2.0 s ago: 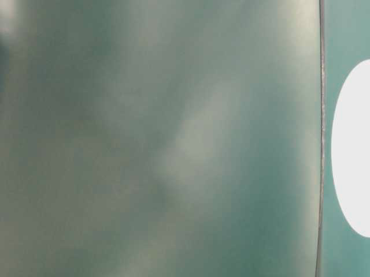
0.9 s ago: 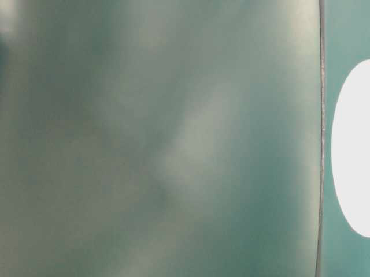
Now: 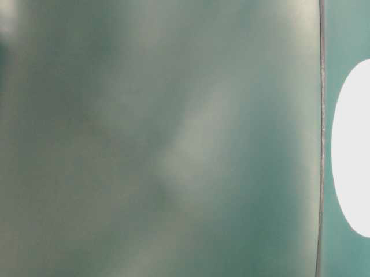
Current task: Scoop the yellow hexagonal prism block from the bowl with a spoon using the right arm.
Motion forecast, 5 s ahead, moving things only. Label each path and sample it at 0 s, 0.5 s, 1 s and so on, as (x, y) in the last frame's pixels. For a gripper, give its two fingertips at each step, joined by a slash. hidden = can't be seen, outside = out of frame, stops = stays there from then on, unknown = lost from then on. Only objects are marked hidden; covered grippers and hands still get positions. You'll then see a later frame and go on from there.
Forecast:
red plastic spoon: hidden hidden hidden hidden hidden hidden hidden hidden (354, 36) (310, 52) (293, 52)
robot's right gripper: outside outside outside outside outside outside outside outside outside (291, 25)/(286, 37) (266, 35)/(269, 43)

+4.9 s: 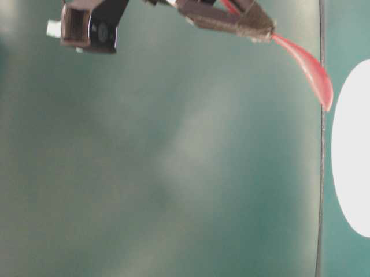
red plastic spoon: (290, 47) (305, 71) (313, 73) (325, 76) (339, 84) (344, 101) (344, 116) (344, 129) (343, 141) stops
robot's right gripper: (267, 31)/(269, 40) (288, 58)/(288, 64) (295, 62)/(294, 67) (321, 64)/(317, 69) (342, 75)/(335, 77) (347, 100)/(338, 100) (343, 123)/(334, 121) (336, 142)/(327, 139) (340, 147)/(330, 143) (333, 136)/(322, 133) (336, 139)/(324, 136)

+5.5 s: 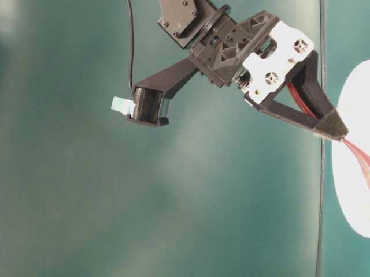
red plastic spoon: (344, 140) (318, 129) (291, 119) (283, 88) (297, 54) (316, 61) (339, 79) (348, 104) (350, 126) (352, 137) (364, 125)
robot's right gripper: (343, 141)/(329, 137) (312, 131)/(300, 128) (308, 128)/(296, 126) (261, 71)/(259, 77) (266, 37)/(270, 42) (304, 64)/(300, 65) (342, 83)/(332, 81) (357, 108)/(345, 103) (346, 138)/(336, 129) (352, 144)/(341, 135) outside/(357, 124)

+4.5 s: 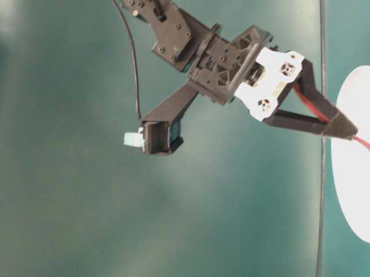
red plastic spoon: (352, 137) (364, 124) (361, 123) (345, 130) (322, 94) (315, 76) (331, 81) (355, 85) (362, 106) (365, 130) (325, 135)
robot's right gripper: (352, 144)/(341, 135) outside/(357, 124) (365, 126)/(352, 120) (352, 129)/(340, 123) (297, 75)/(292, 76) (310, 66)/(303, 67) (329, 69)/(319, 69) (360, 80)/(346, 78) (358, 114)/(345, 109) (366, 135)/(352, 128) (318, 134)/(310, 127)

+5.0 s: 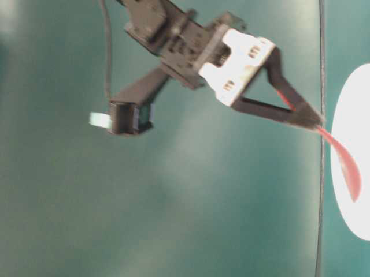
red plastic spoon: (325, 136) (313, 84) (319, 84) (331, 81) (352, 78) (366, 100) (361, 134) (361, 151) (345, 152) (324, 115) (325, 88)
white bowl: (353, 152) (353, 152) (353, 152) (353, 152) (353, 152) (353, 152) (353, 152) (352, 161) (354, 154) stops
robot's right gripper: (318, 134)/(310, 127) (294, 69)/(290, 66) (304, 74)/(297, 71) (327, 70)/(318, 67) (355, 69)/(342, 66) outside/(357, 89) (361, 142)/(348, 132) (360, 160)/(347, 149) (342, 159)/(331, 148) (297, 118)/(291, 113) (312, 82)/(303, 80)

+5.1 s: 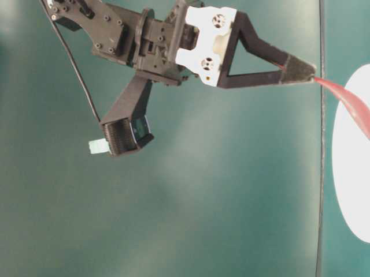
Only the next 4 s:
red plastic spoon: (327, 84) (349, 83) (355, 97) (360, 110) (363, 116) (365, 115) (337, 130) (271, 124) (242, 109)
yellow hexagonal prism block: hidden hidden hidden hidden hidden hidden hidden (276, 170) (246, 155)
robot's right gripper: (313, 81)/(304, 80) (346, 87)/(333, 85) outside/(354, 105) (362, 135)/(347, 128) outside/(367, 118) outside/(359, 121) (340, 129)/(329, 123) (245, 113)/(245, 110) (212, 85)/(216, 85)

